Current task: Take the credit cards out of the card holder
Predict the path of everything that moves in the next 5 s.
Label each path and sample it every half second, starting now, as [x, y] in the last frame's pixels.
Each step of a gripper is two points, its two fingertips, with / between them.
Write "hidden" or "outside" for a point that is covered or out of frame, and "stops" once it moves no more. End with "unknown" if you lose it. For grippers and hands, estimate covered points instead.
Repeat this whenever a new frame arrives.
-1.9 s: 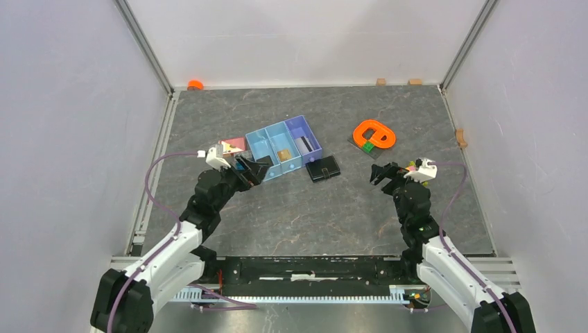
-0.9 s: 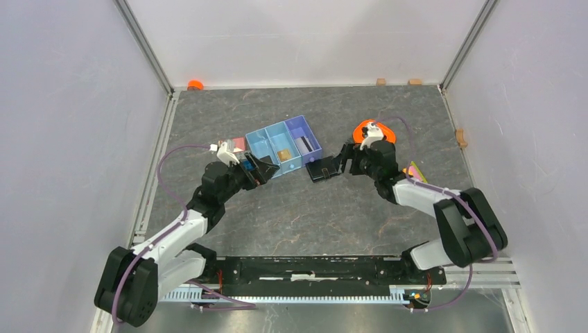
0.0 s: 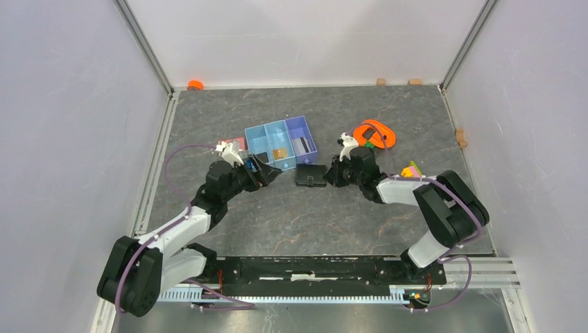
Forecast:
robot's left gripper: [267, 175]/[280, 170] [275, 175]/[286, 172] [283, 184]/[290, 183] [285, 184]/[292, 182] [290, 185]/[299, 182] [295, 181]/[297, 180] [300, 178]/[301, 178] [304, 183]/[304, 183] [302, 183]/[302, 183] [302, 182]/[302, 182] [292, 174]/[302, 173]
robot's right gripper: [324, 177]/[326, 176] [316, 176]/[329, 171] [311, 171]/[324, 167] [312, 188]/[320, 185] [309, 186]/[318, 182] [309, 187]/[314, 184] [310, 185]/[316, 182] [313, 185]/[327, 178] [299, 195]/[316, 182] [305, 188]/[313, 183] [318, 181]/[318, 181]

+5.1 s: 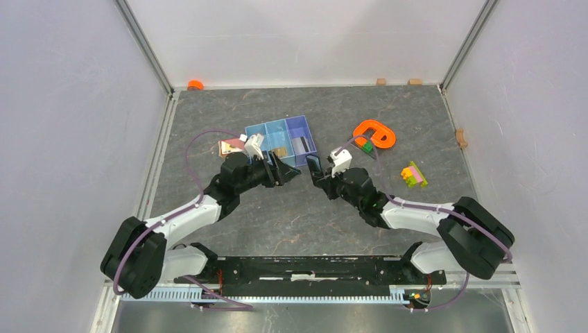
black card holder: [315, 170] [308, 169] [301, 173] [300, 177] [300, 180] [302, 183] [302, 180] [302, 182] [302, 182] [303, 182] [302, 177]
robot's left gripper: [289, 172]/[299, 171] [287, 171]/[294, 170] [290, 167]/[294, 170] [296, 172]/[296, 172] [296, 176]/[296, 176] [301, 179]/[301, 179] [299, 175]/[299, 175] [299, 178]/[299, 178] [299, 175]/[299, 175] [301, 177]/[301, 177] [299, 172]/[299, 172]
robot's right gripper: [320, 180]/[320, 180] [313, 178]/[313, 178] [306, 183]/[306, 183] [305, 188]/[307, 183] [305, 186]/[318, 172] [302, 186]/[316, 174] [315, 175]/[330, 167] [308, 181]/[324, 169] [308, 180]/[316, 174] [326, 171]/[336, 167] [317, 177]/[333, 168]

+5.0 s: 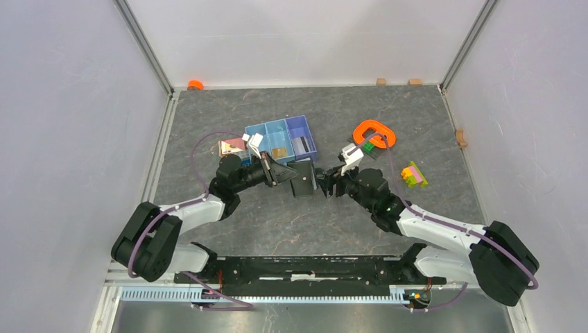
black card holder: [302, 177] [304, 177] [306, 177] [308, 179] [310, 183] [311, 184] [311, 185] [323, 185] [323, 193] stops
robot's left gripper: [299, 172]/[299, 172] [301, 171]/[301, 171] [302, 171]/[302, 171] [304, 174]/[304, 174] [306, 177]/[306, 177] [307, 179]/[307, 179] [308, 180]/[308, 180] [300, 175]/[308, 174] [299, 185]/[308, 184] [303, 193]/[311, 192] [309, 194]/[314, 194]
robot's right gripper: [317, 177]/[333, 168] [319, 180]/[325, 174] [324, 178]/[326, 174] [325, 178]/[330, 169] [334, 175]/[338, 170] [328, 180]/[332, 173] [325, 176]/[325, 176] [328, 176]/[328, 176] [339, 180]/[339, 180] [336, 189]/[350, 188] [318, 196]/[336, 188]

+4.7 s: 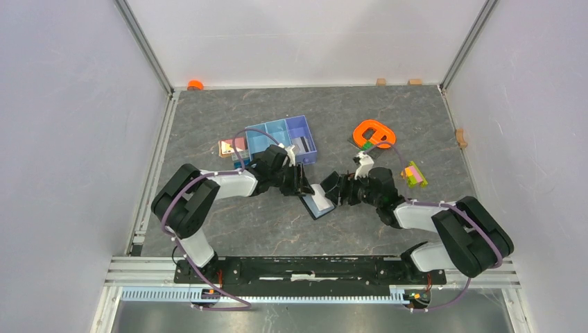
black card holder: [323, 196] [325, 195] [326, 194] [329, 193] [330, 192] [335, 183] [334, 186] [324, 181] [315, 181] stops
silver credit card: hidden hidden [322, 198] [326, 197] [325, 197] [326, 188] [325, 190] [314, 187] [306, 186] stops
robot's left gripper: [307, 194]/[314, 193] [309, 195]/[314, 194] [309, 195]/[314, 194] [308, 193]/[314, 192] [307, 193]/[317, 192] [312, 194]/[323, 192] [325, 188]/[326, 188] [314, 185]/[314, 185] [304, 183]/[304, 183] [305, 184]/[305, 184] [312, 185]/[312, 185]
robot's right gripper: [326, 194]/[341, 190] [317, 197]/[336, 187] [323, 194]/[337, 187] [338, 188]/[338, 188] [339, 193]/[339, 193] [343, 183]/[343, 183] [342, 184]/[342, 184] [350, 172]/[356, 171] [346, 176]/[353, 171] [318, 195]/[322, 186] [330, 180]/[334, 176]

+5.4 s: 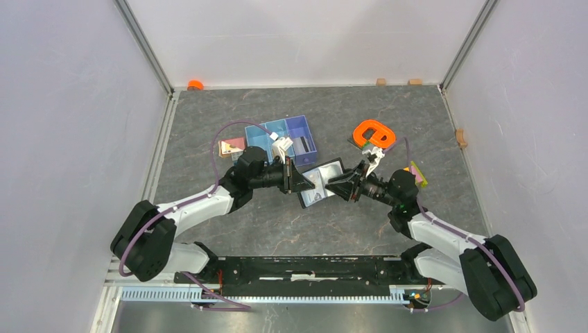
robot's right gripper: [326, 185]/[328, 180] [323, 191]/[325, 187] [319, 194]/[321, 189] [321, 192]/[322, 188] [321, 190]/[323, 186] [321, 189]/[321, 188] [321, 190]/[322, 188] [320, 193]/[320, 190] [318, 190]/[318, 190] [321, 189]/[321, 189] [325, 187]/[325, 187]

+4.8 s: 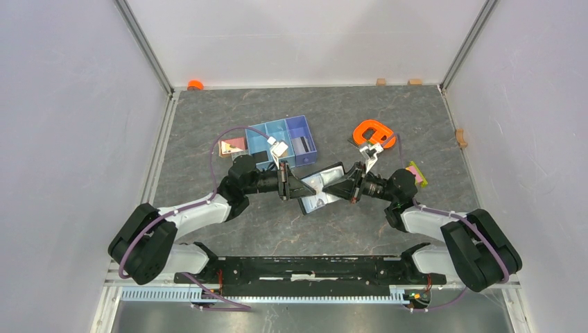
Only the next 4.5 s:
black card holder: [322, 189] [322, 189] [322, 189] [323, 189] [323, 189] [323, 189] [323, 189] [319, 185] [300, 176] [262, 165]
silver credit card: [313, 192] [315, 191] [316, 191] [319, 191] [321, 190] [323, 190] [325, 190] [330, 185] [345, 174] [333, 148]
robot's left gripper: [315, 191]/[316, 192] [315, 190]/[316, 191] [315, 191]/[315, 191] [316, 190]/[316, 190] [315, 188]/[317, 190] [315, 187]/[315, 187] [315, 186]/[315, 186] [310, 181]/[310, 181] [290, 172]/[290, 172] [254, 166]/[254, 166]
robot's right gripper: [323, 187]/[323, 187] [325, 187]/[325, 187] [322, 191]/[322, 190] [325, 189]/[325, 189] [327, 190]/[327, 190] [331, 187]/[331, 187] [329, 191]/[329, 189] [334, 185]/[334, 185] [349, 176]/[349, 176] [336, 149]/[336, 149]

